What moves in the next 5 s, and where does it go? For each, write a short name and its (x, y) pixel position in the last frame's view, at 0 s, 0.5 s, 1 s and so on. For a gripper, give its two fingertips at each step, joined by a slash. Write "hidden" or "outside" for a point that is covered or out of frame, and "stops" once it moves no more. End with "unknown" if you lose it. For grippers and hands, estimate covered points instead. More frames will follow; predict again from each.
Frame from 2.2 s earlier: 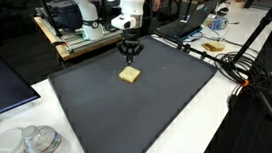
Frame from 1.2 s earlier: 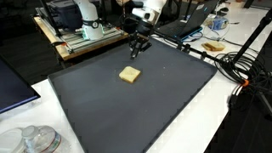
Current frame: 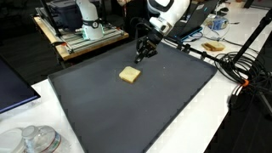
gripper: (137, 59)/(139, 61) (136, 56)/(138, 58) (138, 56)/(141, 58) (139, 63)/(142, 65) (135, 70)/(138, 70) (131, 71)/(134, 70) (131, 72)/(133, 70) (130, 75)/(132, 72) (129, 77)/(130, 73) (124, 83)/(126, 79) (119, 85)/(121, 81)

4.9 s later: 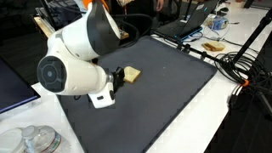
gripper: (120, 85)/(122, 82) (118, 80)/(120, 76) (118, 73)/(120, 70) (119, 64)/(122, 62) (121, 57)/(125, 55) (125, 53)/(128, 51) (130, 50)/(133, 49) (131, 50)/(134, 49) (134, 47)/(136, 46) (137, 41)/(139, 41) (144, 36)/(146, 35)

